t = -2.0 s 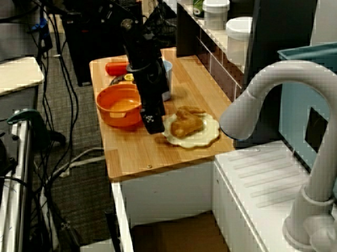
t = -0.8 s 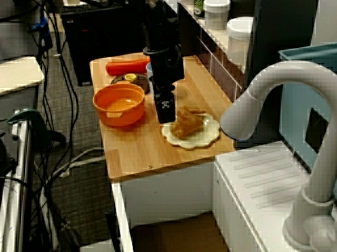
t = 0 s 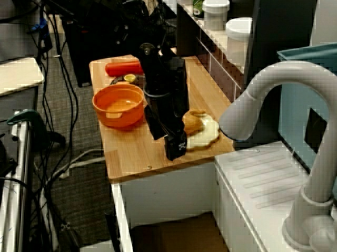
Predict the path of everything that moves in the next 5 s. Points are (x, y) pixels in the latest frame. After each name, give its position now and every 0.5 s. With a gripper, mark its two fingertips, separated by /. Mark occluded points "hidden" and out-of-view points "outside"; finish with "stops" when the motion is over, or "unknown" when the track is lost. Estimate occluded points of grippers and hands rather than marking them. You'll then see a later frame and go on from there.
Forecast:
toy chicken piece: (187, 121) (187, 121) (187, 121) (187, 121) (187, 121) (188, 120) (180, 111) (169, 100) (155, 92) (136, 90) (117, 88)
black robot gripper: (157, 138)/(176, 157) (155, 128)/(174, 146) (158, 118)/(180, 132) (165, 118)/(189, 129) (173, 124)/(198, 134) (176, 129)/(197, 137) (167, 120)/(187, 128) (156, 109)/(175, 115) (142, 101)/(160, 107) (124, 98)/(140, 104) (105, 95)/(120, 101)

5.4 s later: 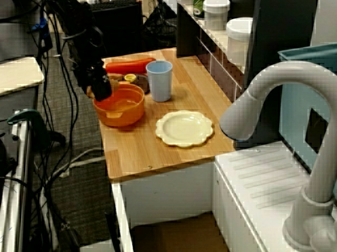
toy chicken piece: (102, 87) (112, 91) (120, 103) stops
black robot gripper: (91, 93)/(104, 99) (99, 94)/(114, 100) (103, 94)/(121, 100) (100, 80)/(118, 84) (101, 74)/(119, 78) (103, 73)/(121, 77) (110, 71)/(128, 75) (115, 66)/(133, 71) (119, 68)/(137, 73) (123, 72)/(140, 79) (127, 72)/(144, 80)

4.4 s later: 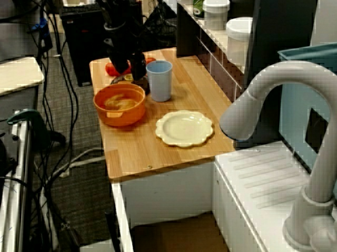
dark lid with yellow knob: (131, 83) (131, 83) (131, 83) (131, 83) (131, 83) (131, 83) (131, 83) (132, 83) (134, 83) (136, 79) (137, 74)
black robot gripper: (122, 72)/(139, 79) (126, 72)/(143, 80) (126, 72)/(143, 80) (124, 72)/(141, 81) (123, 73)/(139, 81) (123, 75)/(139, 83) (122, 77)/(138, 85) (124, 77)/(138, 84) (126, 77)/(138, 83) (128, 73)/(139, 78) (131, 67)/(141, 72)

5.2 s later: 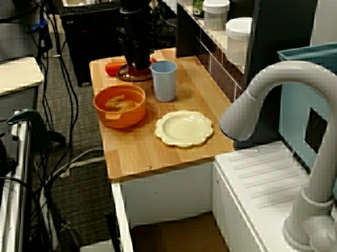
dark lid with yellow knob: (137, 71) (140, 67) (138, 62) (127, 66) (118, 74) (112, 85) (113, 95) (116, 96) (121, 96) stops
black robot gripper: (132, 65)/(142, 69) (133, 60)/(143, 64) (130, 55)/(140, 59) (119, 58)/(129, 63) (111, 67)/(119, 72) (105, 78)/(112, 83) (106, 88)/(114, 93) (108, 89)/(116, 94) (113, 88)/(121, 93) stops

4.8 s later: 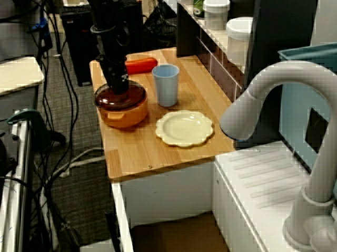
black robot gripper: (112, 88)/(121, 93) (112, 89)/(120, 94) (114, 90)/(123, 95) (113, 88)/(126, 96) (112, 85)/(128, 94) (112, 81)/(128, 89) (112, 76)/(128, 84) (114, 71)/(129, 79) (125, 64)/(140, 71) (132, 65)/(146, 74) (139, 78)/(154, 88)

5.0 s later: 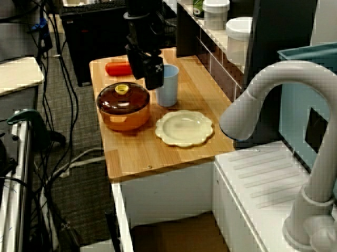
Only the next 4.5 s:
black robot gripper: (139, 78)/(154, 88) (154, 94)/(168, 104) (167, 104)/(179, 100) (165, 112)/(176, 103) (166, 114)/(179, 104) (180, 107)/(193, 97) (179, 112)/(193, 101) (172, 120)/(185, 108) (173, 119)/(183, 110) (176, 120)/(185, 114)

